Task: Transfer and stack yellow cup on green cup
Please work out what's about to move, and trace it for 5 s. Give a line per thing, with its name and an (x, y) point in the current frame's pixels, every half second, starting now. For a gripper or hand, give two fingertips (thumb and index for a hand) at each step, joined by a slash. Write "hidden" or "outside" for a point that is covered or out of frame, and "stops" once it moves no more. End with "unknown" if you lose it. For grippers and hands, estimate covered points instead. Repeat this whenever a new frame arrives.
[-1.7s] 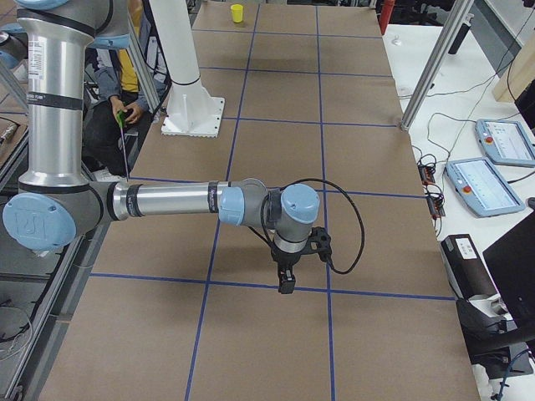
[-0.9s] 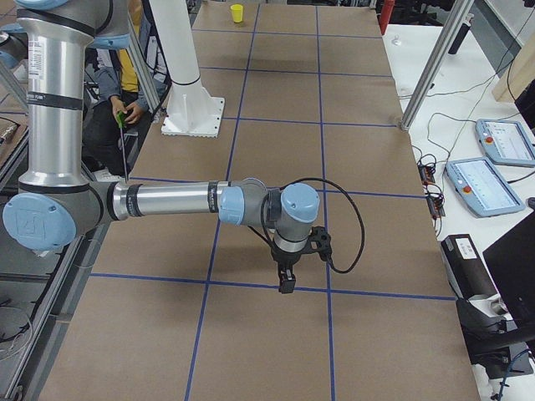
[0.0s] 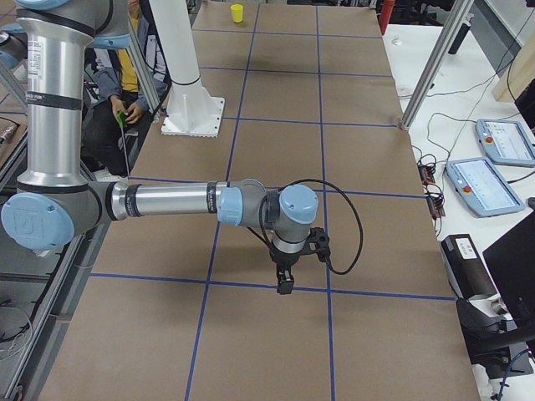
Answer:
robot's left gripper: outside outside outside outside outside outside outside outside (252, 6)/(262, 6) (245, 11)/(253, 8) (238, 11)/(245, 8)
robot's right gripper: (276, 262)/(281, 291) (276, 262)/(281, 291) (275, 263)/(280, 291) (275, 263)/(280, 292) (275, 263)/(279, 292) (273, 264)/(277, 293) (269, 267)/(272, 296) (267, 269)/(270, 298) (267, 266)/(271, 295) (269, 264)/(272, 293) (272, 258)/(277, 287)

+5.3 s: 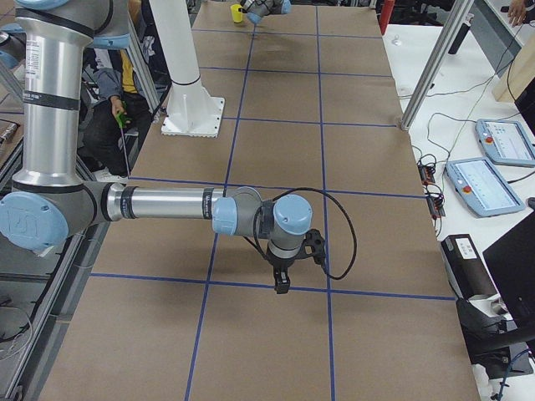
bystander's hand: (508, 16)/(511, 24) (506, 16)/(509, 25) (504, 17)/(507, 26) (503, 17)/(506, 26) (503, 17)/(506, 26) (503, 17)/(506, 25) (504, 16)/(507, 24) (506, 14)/(508, 21) (507, 10)/(510, 17) (509, 7)/(511, 13) outside
robot's left gripper: (237, 11)/(245, 8) (238, 13)/(245, 10) (236, 14)/(244, 11) (233, 17)/(239, 13) (231, 17)/(237, 13) (230, 17)/(236, 13) (230, 17)/(234, 14) (230, 15)/(234, 13) (228, 6)/(234, 5) outside outside
robot's right gripper: (274, 259)/(278, 288) (273, 259)/(278, 288) (273, 259)/(278, 288) (274, 259)/(279, 288) (274, 258)/(280, 287) (275, 258)/(280, 286) (276, 257)/(281, 286) (277, 256)/(282, 285) (278, 255)/(283, 284) (279, 254)/(285, 282) (282, 253)/(289, 281)

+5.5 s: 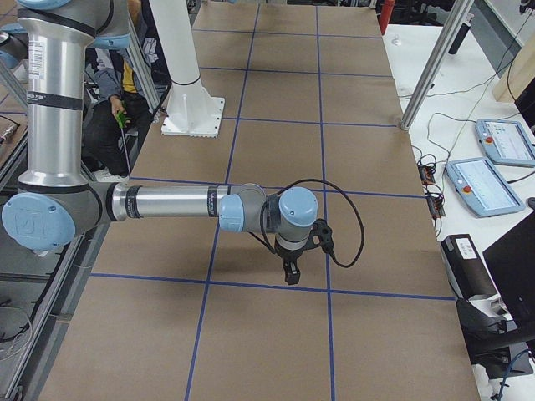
yellow cup: hidden hidden hidden hidden hidden hidden (318, 7) (307, 29) (299, 45) (297, 52) (295, 58)
robot's left gripper: outside outside outside outside outside outside (324, 12)/(312, 12) (313, 41)/(300, 41) (303, 55)/(289, 55) (302, 60)/(288, 61) (302, 63)/(287, 63)
robot's right gripper: (282, 251)/(289, 279) (282, 250)/(289, 278) (283, 250)/(290, 278) (287, 245)/(296, 272) (295, 231)/(308, 257) (312, 204)/(327, 229) (322, 148)/(334, 172) (319, 90)/(326, 112) (309, 61)/(313, 82) (296, 44)/(298, 64) (297, 46)/(297, 64)

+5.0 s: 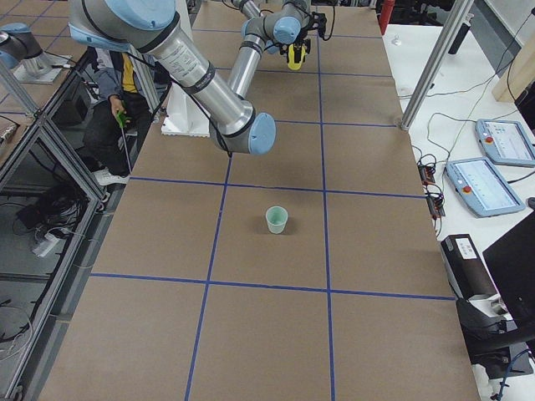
yellow cup: (295, 58) (293, 59) (291, 61) (291, 61) (291, 61) (291, 61) (291, 61) (291, 60) (292, 63) (295, 67) (305, 74)
robot's right gripper: (297, 46)/(297, 64) (299, 52)/(299, 69) (299, 57)/(299, 72) (298, 60)/(297, 74) (296, 64)/(296, 70) (296, 64)/(296, 69) (294, 64)/(294, 71) (293, 65)/(293, 66) (294, 66)/(294, 67) (297, 72)/(297, 73) (308, 79)/(308, 79)

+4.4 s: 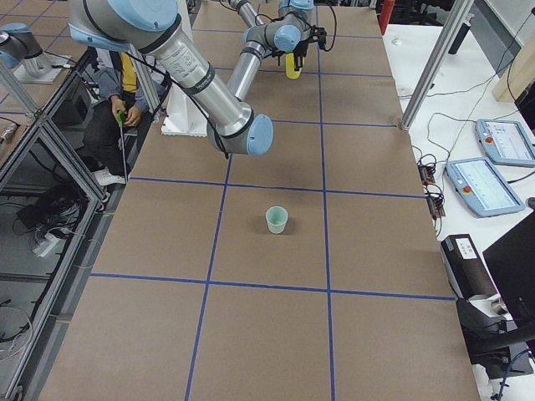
yellow cup: (293, 66) (303, 73) (312, 80) (318, 85) (319, 88) (320, 91) (323, 103) (327, 117) (330, 130) (316, 156) (296, 185)
robot's left gripper: (298, 65)/(279, 65) (300, 63)/(280, 64) (305, 61)/(287, 62) (309, 58)/(291, 60) (308, 59)/(290, 60) (318, 51)/(300, 54) (329, 38)/(315, 42) (334, 20)/(324, 25) (333, 3)/(325, 11) outside outside
robot's right gripper: (296, 71)/(296, 71) (306, 77)/(306, 78) (315, 85)/(315, 86) (317, 89)/(317, 89) (316, 91)/(316, 92) (319, 95)/(319, 96) (327, 101)/(327, 101) (332, 114)/(332, 115) (335, 131)/(335, 132) (326, 155)/(326, 156) (300, 189)/(300, 189)

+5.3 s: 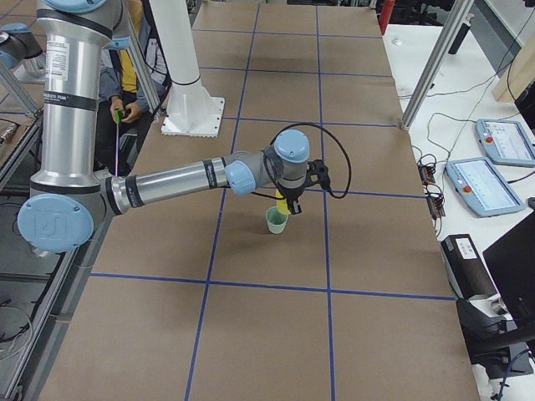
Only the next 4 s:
yellow cup: (285, 200) (282, 203) (280, 205) (277, 208) (277, 211) (277, 214) stops
robot's right gripper: (291, 205)/(292, 206) (290, 216)/(290, 217) (288, 214)/(288, 215) (283, 211)/(284, 212) (283, 215)/(283, 216) (280, 217)/(280, 218) (278, 215)/(279, 218) (279, 204)/(284, 225) (288, 218)/(294, 243)

